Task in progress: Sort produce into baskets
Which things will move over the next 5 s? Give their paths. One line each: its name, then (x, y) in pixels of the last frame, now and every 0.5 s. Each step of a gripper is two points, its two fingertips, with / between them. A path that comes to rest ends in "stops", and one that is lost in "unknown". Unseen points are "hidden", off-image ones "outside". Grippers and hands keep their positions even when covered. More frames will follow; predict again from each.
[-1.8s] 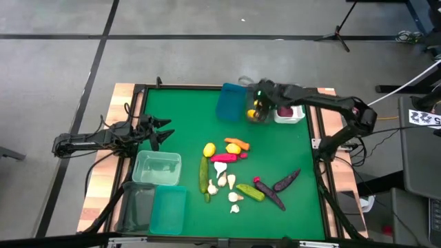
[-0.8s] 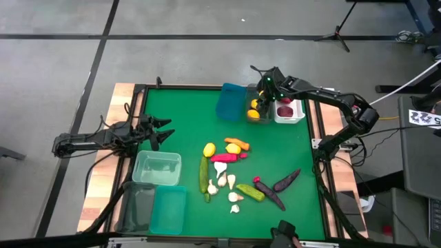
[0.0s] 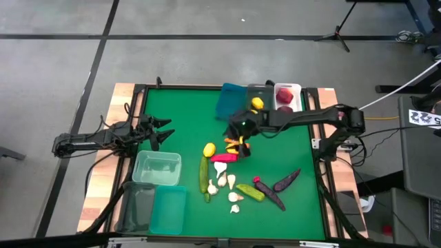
yellow lemon: (233, 149) (233, 149) (234, 148) (236, 147) (236, 146) (236, 142) (241, 123) (260, 91) (259, 93) (261, 96) (261, 96)
orange carrot: (237, 143) (237, 143) hidden hidden hidden (243, 133) stops
robot's right gripper: (226, 148)/(223, 136) (228, 157)/(227, 146) (234, 151)/(233, 140) (237, 150)/(236, 138) (238, 150)/(237, 139) (237, 147)/(237, 141) (243, 124)/(243, 117) (260, 94)/(264, 88) (259, 96)/(264, 87) (239, 116)/(239, 105) (217, 150)/(213, 138)

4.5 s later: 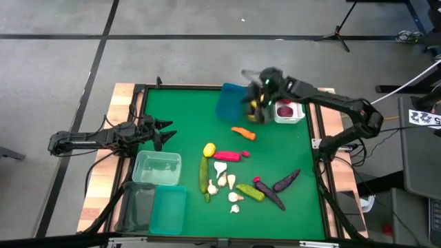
yellow lemon: (209, 149) (209, 149) (209, 149) (209, 149) (208, 149) (210, 146) (215, 134) (248, 98) (258, 102) stops
robot's right gripper: (239, 116)/(239, 105) (217, 150)/(213, 138) (205, 156)/(201, 145) (210, 154)/(205, 144) (208, 155)/(204, 145) (209, 154)/(206, 146) (214, 138)/(211, 131) (246, 103)/(246, 95) (260, 106)/(262, 99) stops

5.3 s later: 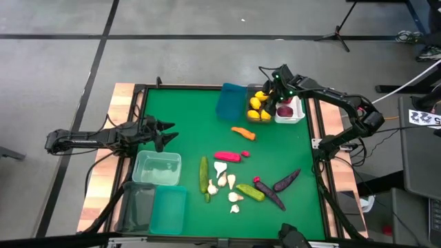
robot's left gripper: (174, 125)/(178, 134) (173, 123)/(177, 131) (172, 123)/(177, 131) (172, 123)/(177, 130) (173, 125)/(178, 131) (174, 128)/(178, 134) (174, 129)/(178, 135) (174, 129)/(178, 135) (174, 128)/(178, 134) (175, 129)/(178, 135) (176, 135)/(178, 141)
robot's right gripper: (259, 107)/(263, 95) (252, 142)/(249, 129) (249, 161)/(250, 146) (247, 150)/(249, 135) (248, 173)/(248, 158) (241, 186)/(245, 171) (243, 192)/(248, 177) (246, 194)/(250, 179) (247, 193)/(251, 179) (240, 191)/(244, 178) (244, 188)/(248, 178)

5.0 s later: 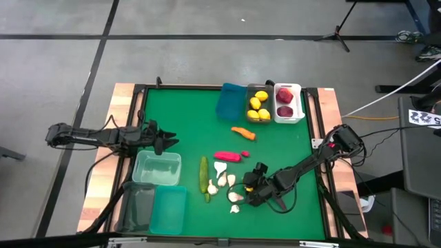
short green cucumber: hidden hidden hidden (192, 174) (179, 169) (166, 163) (162, 163) (156, 166) stops
robot's left gripper: (176, 135)/(178, 141) (176, 139)/(178, 147) (175, 137)/(178, 144) (174, 132)/(175, 142) (167, 126)/(169, 137) (165, 122)/(168, 134) (165, 122)/(168, 134) (163, 119)/(167, 131) stops
robot's right gripper: (244, 188)/(248, 178) (244, 186)/(246, 179) (228, 171)/(231, 164) (185, 173)/(186, 164) (157, 178)/(157, 169) (153, 165)/(153, 157) (152, 162)/(153, 153) (156, 169)/(156, 158) (198, 184)/(191, 175) (206, 179)/(197, 174) (205, 176)/(195, 173)

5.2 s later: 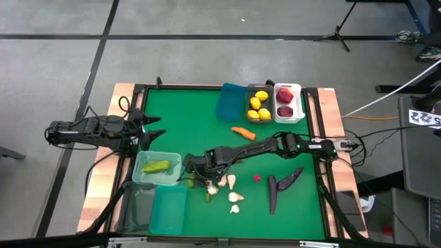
long green cucumber: (195, 172) (193, 167) (194, 165) (185, 165) (164, 167) (154, 166) (155, 172) (155, 177) stops
robot's right gripper: (200, 173)/(192, 168) (199, 172)/(191, 165) (199, 170)/(194, 164) (193, 166)/(189, 160) (162, 173)/(159, 165) (153, 172)/(152, 164) (155, 167)/(155, 154) (154, 168)/(153, 153) (158, 163)/(157, 147) (180, 161)/(177, 146) (212, 167)/(207, 154)

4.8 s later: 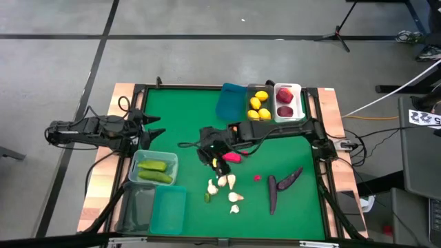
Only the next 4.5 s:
long red radish: (227, 156) hidden hidden (227, 154) (226, 151) (222, 147) (213, 135) (215, 121) (225, 107) (232, 99)
robot's right gripper: (205, 164)/(200, 150) (218, 173)/(217, 161) (228, 165)/(229, 152) (226, 156)/(229, 145) (225, 156)/(226, 145) (225, 149)/(226, 145) (210, 138)/(210, 132) (214, 115)/(215, 110) (227, 94)/(231, 91) (229, 89)/(235, 88)

